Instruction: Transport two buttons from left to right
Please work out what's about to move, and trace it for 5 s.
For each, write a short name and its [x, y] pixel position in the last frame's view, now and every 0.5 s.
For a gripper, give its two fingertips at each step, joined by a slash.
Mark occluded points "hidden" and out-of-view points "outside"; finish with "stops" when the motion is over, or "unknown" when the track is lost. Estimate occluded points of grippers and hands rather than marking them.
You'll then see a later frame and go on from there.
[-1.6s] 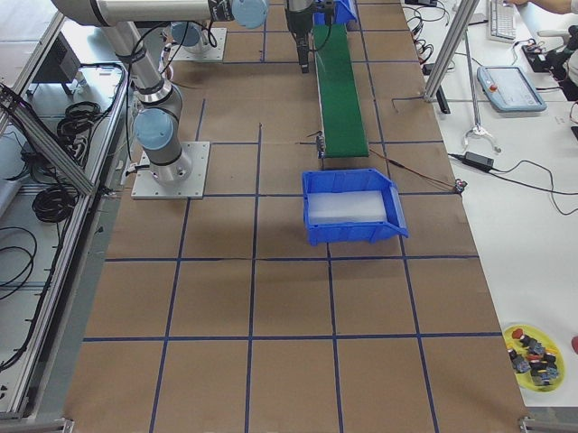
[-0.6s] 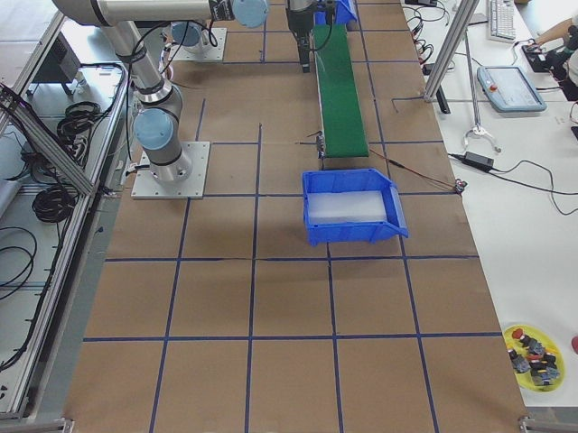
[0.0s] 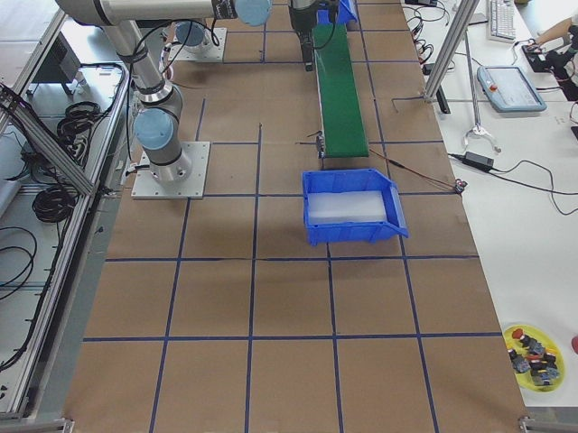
robot's left gripper: outside outside outside outside outside/[304, 5] [304, 7]/[304, 16] [303, 12]/[303, 21] [303, 14]/[303, 20] [306, 9]/[306, 13] outside outside

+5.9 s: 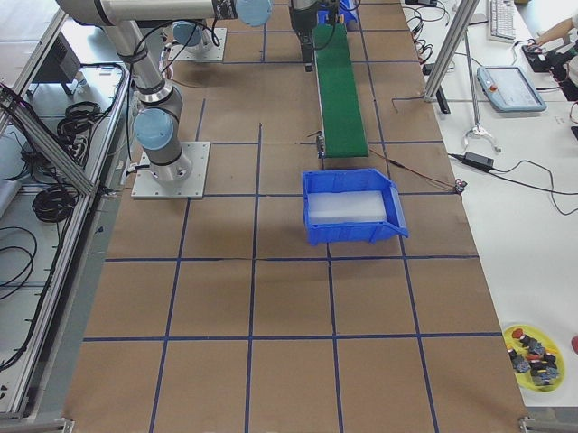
yellow-capped push button: [333, 19] [332, 35] [332, 41] [333, 44] [333, 48] [334, 52] [334, 55] [335, 58] [335, 61] [336, 63] [336, 66]
robot's left gripper: [332, 23]/[332, 28] [331, 42]/[330, 47] [334, 39]/[333, 47] [337, 23]/[337, 34] [333, 1]/[332, 11] outside outside outside outside outside/[322, 9] [321, 7]/[321, 16]

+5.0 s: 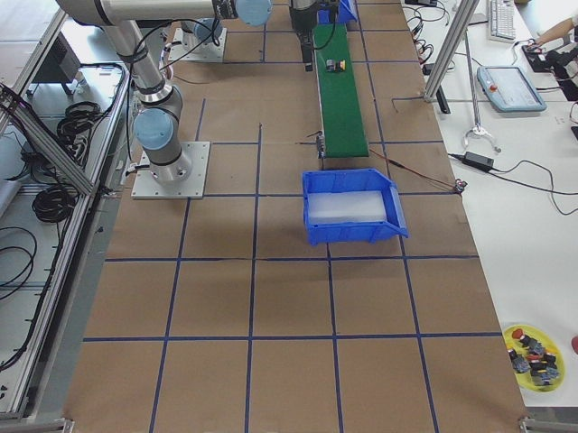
yellow-capped push button: [336, 66] [336, 69] [337, 73] [337, 76] [338, 80] [339, 83] [339, 87] [340, 91] [340, 95] [341, 99] [342, 103]
red-capped push button: hidden hidden hidden hidden hidden hidden hidden [331, 18] [331, 25] [332, 32] [333, 36]
robot's left gripper: [321, 7]/[321, 16] [320, 11]/[320, 18] [322, 10]/[322, 14] outside outside outside [324, 9]/[325, 13] [326, 24]/[327, 28] [328, 33]/[329, 38] [327, 24]/[329, 34] [318, 4]/[321, 15]

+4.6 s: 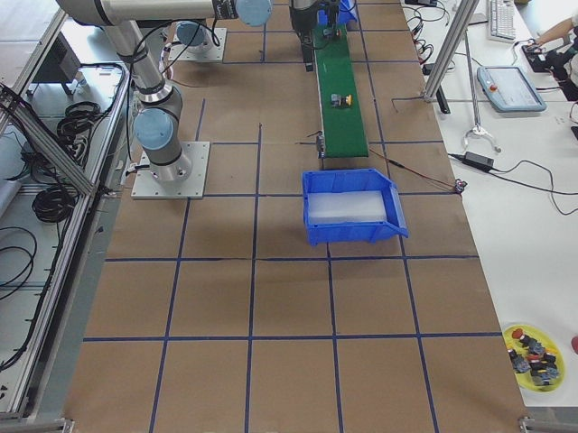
yellow-capped push button: [341, 100] [342, 104] [343, 108] [343, 111] [344, 115] [344, 118] [345, 123] [345, 127] [345, 129] [345, 132] [345, 141]
red-capped push button: [332, 33] [333, 37] [333, 40] [333, 43] [334, 45] [334, 48] hidden hidden hidden hidden hidden
robot's left gripper: [326, 20]/[329, 30] [316, 1]/[318, 11] outside/[308, 2] stops
robot's right gripper: [310, 55]/[310, 71] [310, 54]/[310, 71] [310, 54]/[310, 71] [309, 54]/[310, 71] [310, 54]/[310, 71] [311, 58]/[312, 75] [331, 78]/[332, 95] [347, 107]/[346, 124] [351, 122]/[349, 139] [346, 128]/[345, 144] [345, 133]/[345, 140]

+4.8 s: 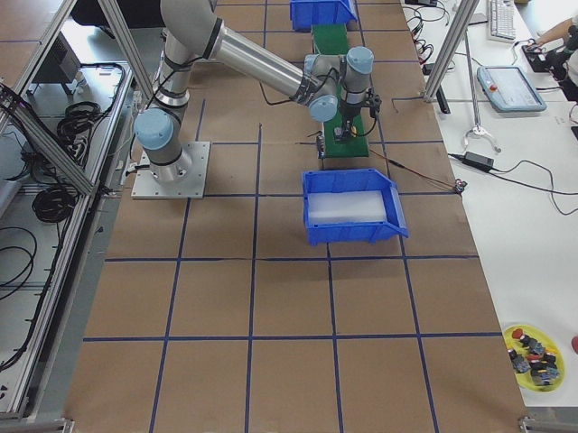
yellow-capped push button: [345, 133] [346, 150] [346, 167] [345, 185] [327, 206] [326, 208] stops
red-capped push button: hidden hidden hidden [337, 71] [338, 75] [339, 78] [339, 82] [340, 86] [341, 89] [341, 93] [342, 97]
robot's right gripper: [344, 133]/[343, 142] [350, 128]/[350, 136] [356, 152]/[358, 161] [340, 192]/[342, 202] [326, 205]/[326, 215] [324, 209]/[325, 219] [326, 203]/[327, 222] [337, 195]/[339, 218] [359, 161]/[365, 182] [363, 121]/[366, 141] [348, 101]/[347, 121]

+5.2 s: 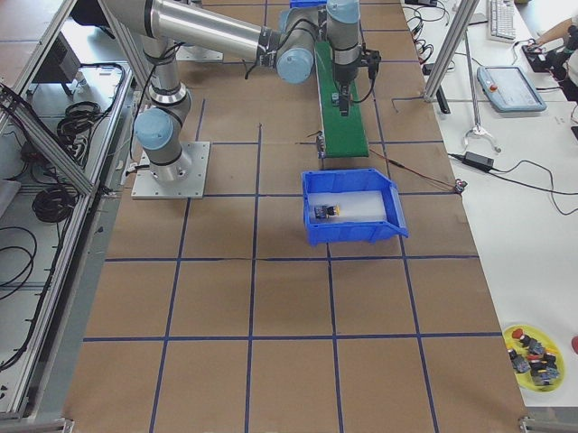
red-capped push button: [342, 98] [343, 102] [343, 106] [344, 110] [344, 114] [345, 118] [346, 121] [353, 127] [364, 135] [370, 151] [368, 178]
robot's right gripper: [347, 96]/[345, 115] [344, 94]/[341, 113] [340, 102]/[337, 121] [342, 99]/[339, 119] [348, 107]/[347, 124] [347, 109]/[347, 126] [344, 116]/[344, 132] [343, 123]/[343, 131] [357, 117]/[357, 126] [367, 158]/[369, 169] [367, 188]/[370, 199]

